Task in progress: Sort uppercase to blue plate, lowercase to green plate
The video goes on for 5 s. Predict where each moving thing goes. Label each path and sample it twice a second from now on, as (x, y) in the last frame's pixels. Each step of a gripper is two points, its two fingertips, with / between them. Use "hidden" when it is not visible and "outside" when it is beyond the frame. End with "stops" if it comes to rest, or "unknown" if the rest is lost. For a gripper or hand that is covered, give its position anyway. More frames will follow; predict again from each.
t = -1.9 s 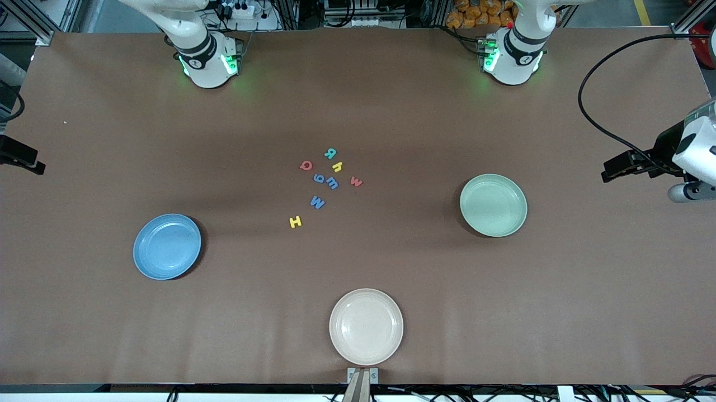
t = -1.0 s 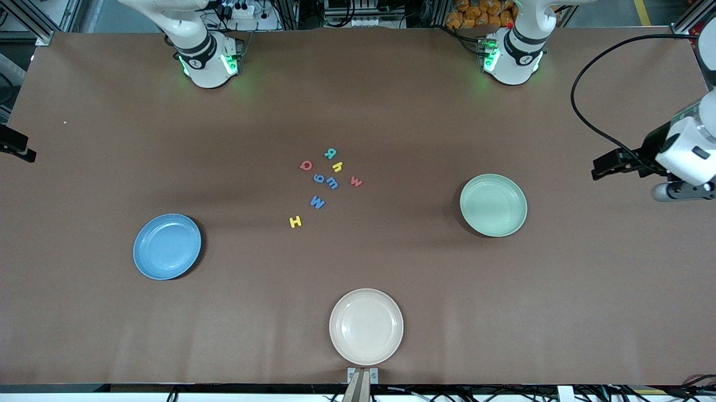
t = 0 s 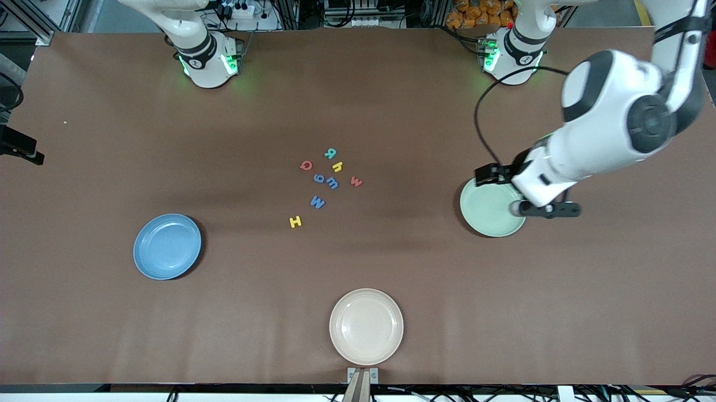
robot's left gripper: (479, 183)/(515, 185) (411, 195)/(445, 193) (369, 193)/(402, 191) (343, 189)/(374, 187) (338, 185)/(367, 185) (339, 184)/(367, 185) (338, 181)/(366, 183) (340, 179)/(368, 182) (342, 179)/(368, 182) (347, 181)/(361, 182) (348, 181)/(361, 182)

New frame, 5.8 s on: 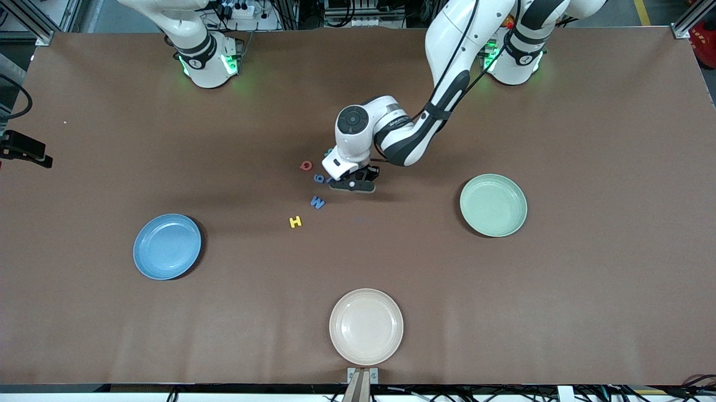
robot's left gripper: (350, 181)/(361, 182) (356, 189)/(368, 189) (366, 194)/(378, 194) (408, 202)/(421, 202) (462, 212)/(476, 211) (493, 197)/(505, 196) (484, 196)/(506, 195) (453, 199)/(483, 197) (409, 198)/(441, 195) (385, 198)/(416, 195) (387, 200)/(417, 197)
robot's right gripper: (4, 167)/(51, 164) (3, 168)/(51, 165) (18, 173)/(65, 168) (64, 188)/(106, 180) (135, 205)/(173, 204) (193, 213)/(227, 215) (235, 209)/(264, 217) (274, 204)/(299, 219) (296, 203)/(317, 222) (307, 199)/(329, 215) (308, 200)/(330, 215)

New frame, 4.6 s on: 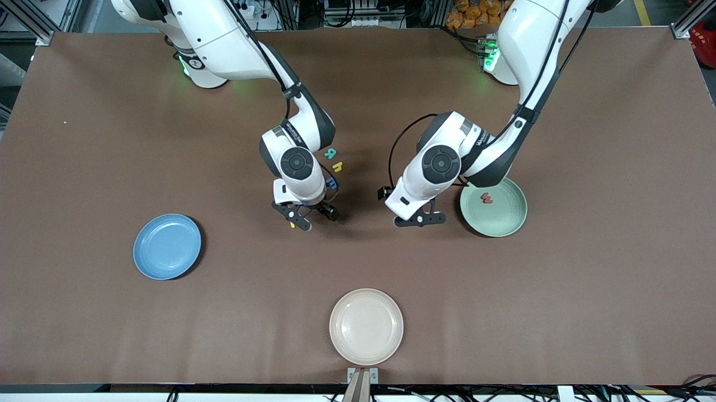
robot's left gripper: (386, 199)/(417, 196) (387, 199)/(417, 197) (387, 199)/(417, 197) (387, 199)/(417, 197) (386, 200)/(415, 197) (370, 199)/(400, 196) (346, 186)/(375, 185) (336, 177)/(363, 178) (327, 181)/(354, 184) (323, 179)/(349, 185) (323, 182)/(349, 189)
robot's right gripper: (307, 200)/(329, 216) (308, 200)/(330, 215) (308, 198)/(330, 214) (315, 203)/(327, 211) (317, 204)/(327, 211) (279, 218)/(289, 225) (223, 236)/(234, 241) (174, 242)/(186, 246) (152, 241)/(166, 244) (140, 239)/(168, 245) (140, 239)/(169, 245)

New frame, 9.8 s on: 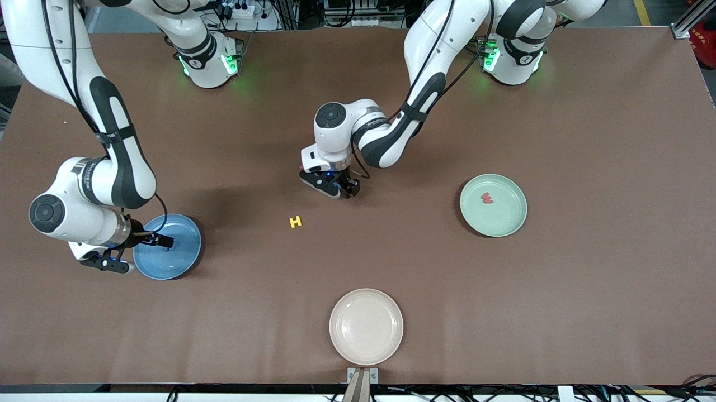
robot's left gripper: (328, 184)/(347, 195) (327, 186)/(345, 196) (327, 186)/(341, 194) (329, 187)/(339, 193) (330, 187)/(339, 193) (335, 198)/(345, 203) (349, 206)/(361, 211) (380, 211)/(393, 215) (422, 206)/(436, 209) (481, 195)/(496, 197) (506, 194)/(520, 195)

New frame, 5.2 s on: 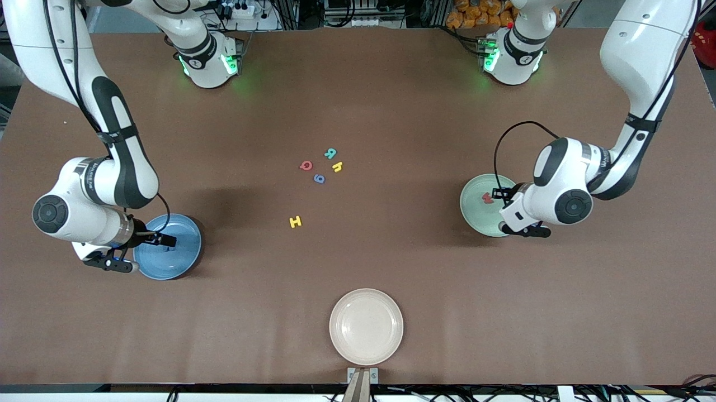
robot's left gripper: (498, 194)/(512, 195) (497, 197)/(512, 198) (491, 203)/(521, 205) (459, 212)/(491, 209) (429, 213)/(461, 208) (425, 212)/(457, 207) stops
robot's right gripper: (145, 237)/(173, 243) (145, 237)/(173, 243) (145, 237)/(173, 243) (145, 237)/(173, 243) (145, 237)/(173, 243) (145, 237)/(173, 243) (153, 239)/(181, 245) (196, 243)/(225, 248) (243, 243)/(272, 239) (269, 233)/(297, 225) (287, 225)/(314, 216)

